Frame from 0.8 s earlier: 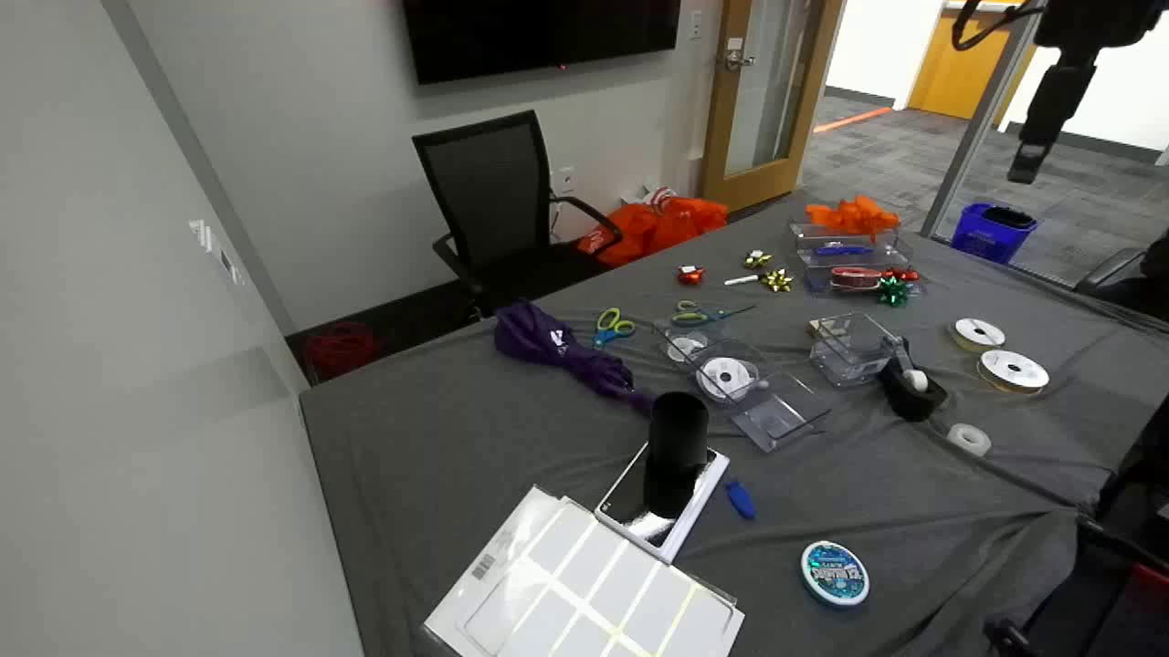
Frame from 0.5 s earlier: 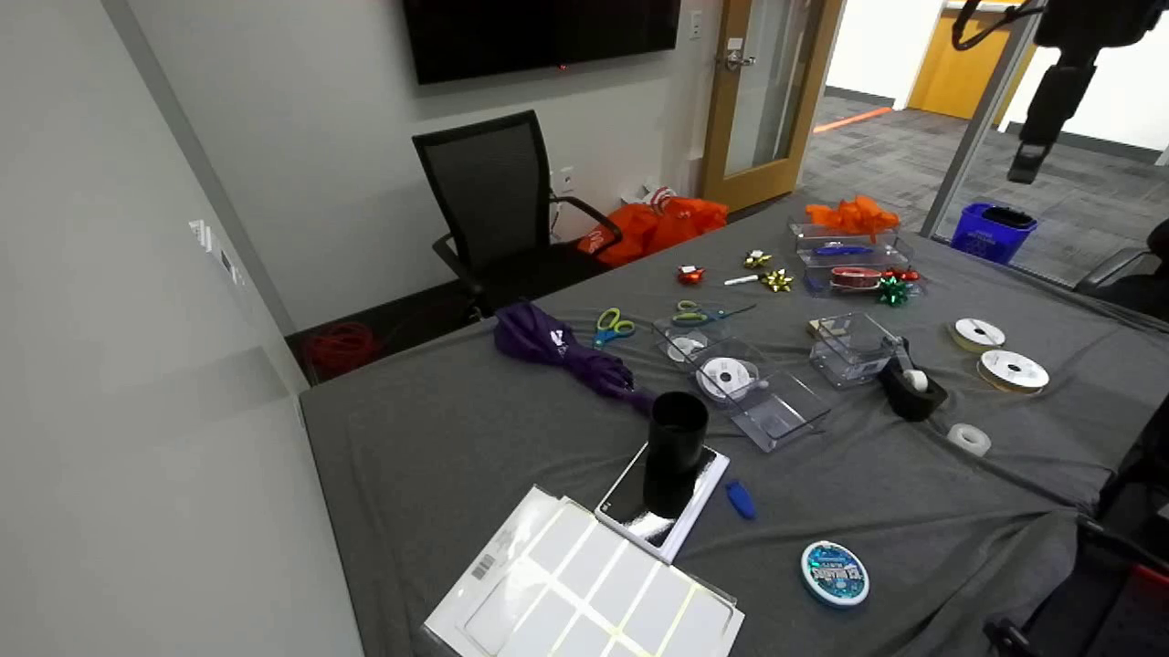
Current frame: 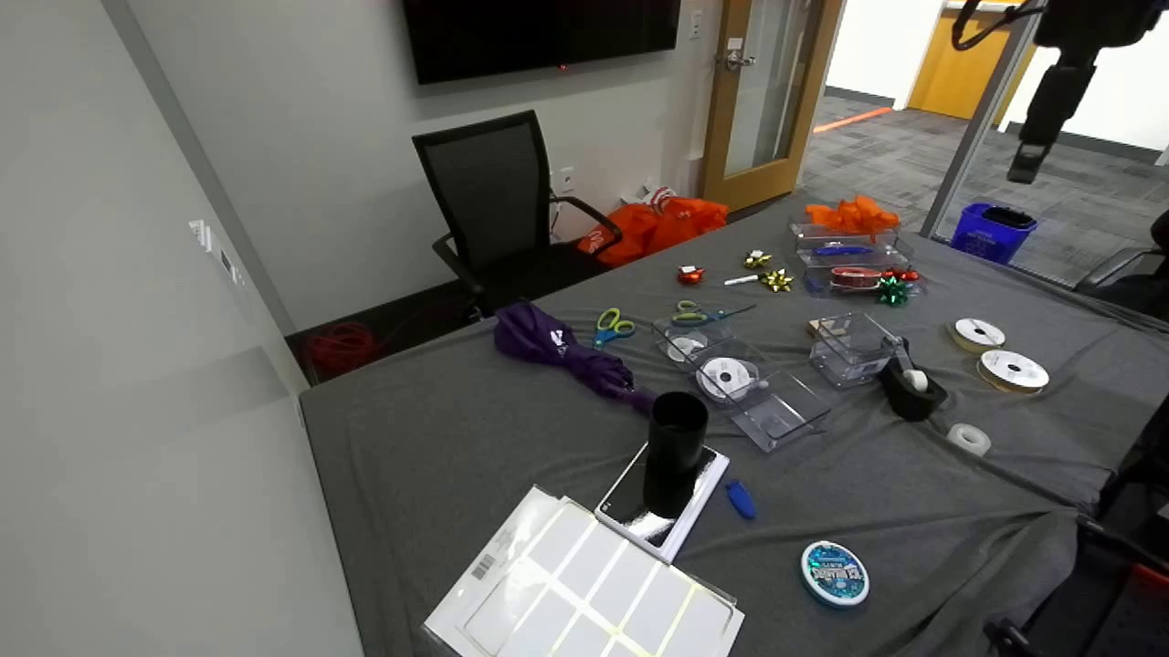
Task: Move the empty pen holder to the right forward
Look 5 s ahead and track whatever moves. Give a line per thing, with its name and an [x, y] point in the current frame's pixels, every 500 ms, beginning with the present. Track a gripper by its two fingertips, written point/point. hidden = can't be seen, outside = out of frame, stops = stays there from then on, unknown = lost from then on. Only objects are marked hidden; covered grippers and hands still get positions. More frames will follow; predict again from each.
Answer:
gripper: [1032, 151]/[1020, 176] [959, 179]/[941, 203] [881, 237]/[852, 253] [853, 258]/[822, 273] [849, 261]/[818, 276] [843, 297]/[808, 311] [840, 325]/[802, 338] [838, 340]/[801, 353] [822, 350]/[802, 356] [810, 342]/[806, 344] [804, 342]/[800, 344]

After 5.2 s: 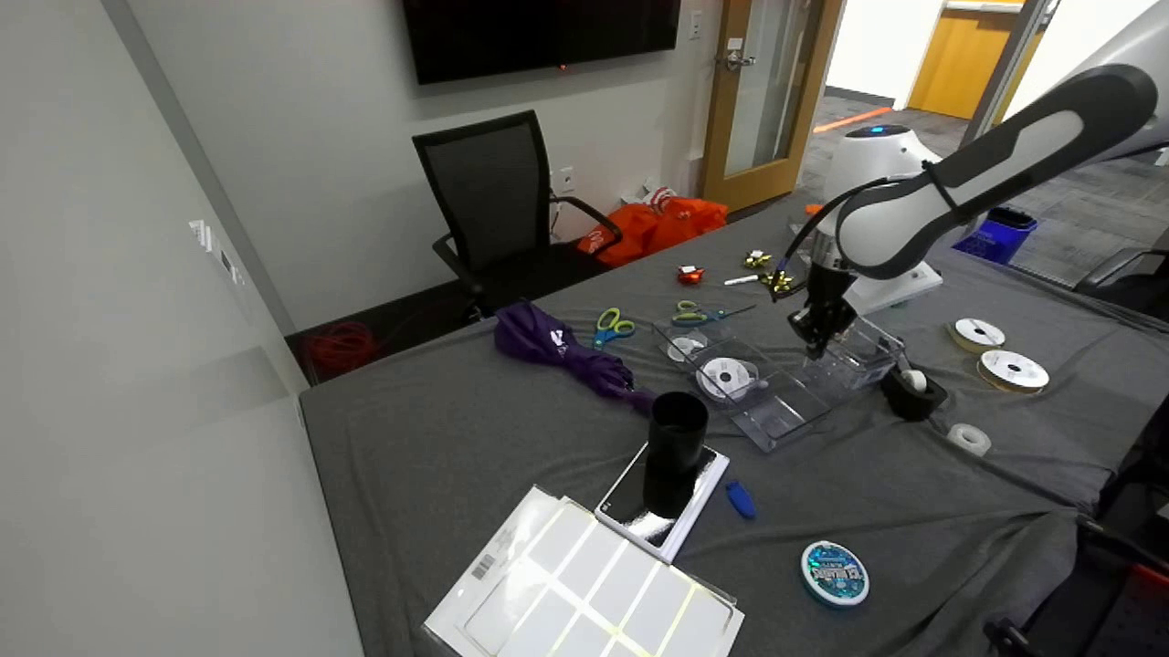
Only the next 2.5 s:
clear plastic pen holder: [855, 361] [909, 389] [900, 427] [887, 452] stops
gripper: [815, 353]/[811, 354] [865, 385]/[862, 387] [863, 424]/[861, 427] [854, 450]/[848, 456] [892, 420]/[867, 444] [912, 391]/[881, 425]

